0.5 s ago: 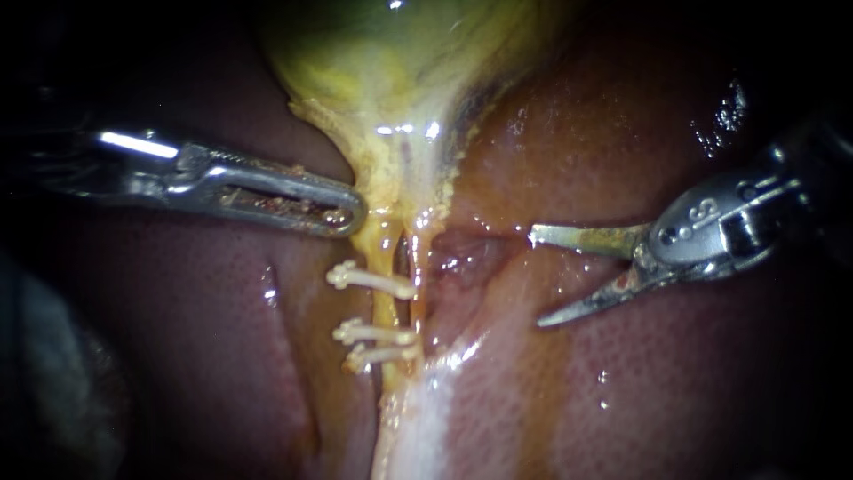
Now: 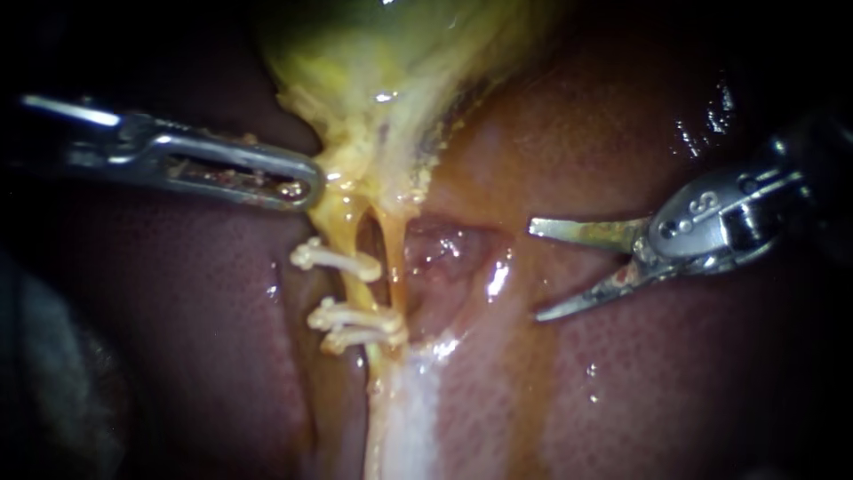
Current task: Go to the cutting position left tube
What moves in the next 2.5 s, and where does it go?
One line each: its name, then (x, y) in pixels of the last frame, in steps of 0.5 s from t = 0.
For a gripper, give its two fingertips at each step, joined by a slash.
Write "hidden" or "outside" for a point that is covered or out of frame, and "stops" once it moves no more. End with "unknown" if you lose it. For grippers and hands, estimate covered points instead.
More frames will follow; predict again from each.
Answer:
left gripper: (323, 185)/(319, 193) (305, 175)/(301, 183) (299, 164)/(295, 173) stops
right gripper: (529, 225)/(536, 317) (443, 240)/(431, 333) (367, 247)/(356, 332) (346, 258)/(330, 333) (308, 264)/(293, 332) (257, 261)/(251, 329)

